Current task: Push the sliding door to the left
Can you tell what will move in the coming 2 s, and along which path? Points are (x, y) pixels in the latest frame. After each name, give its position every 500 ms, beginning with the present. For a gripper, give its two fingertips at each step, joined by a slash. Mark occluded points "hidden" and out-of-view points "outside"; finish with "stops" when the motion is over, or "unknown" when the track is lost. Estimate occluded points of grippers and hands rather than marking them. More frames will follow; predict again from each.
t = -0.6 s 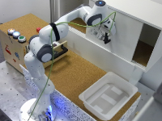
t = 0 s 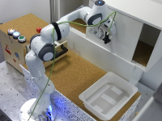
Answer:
gripper: (110, 35)/(103, 31) (110, 35)/(103, 30) (109, 34)/(105, 32) (108, 33)/(106, 32) (106, 32)/(104, 31)

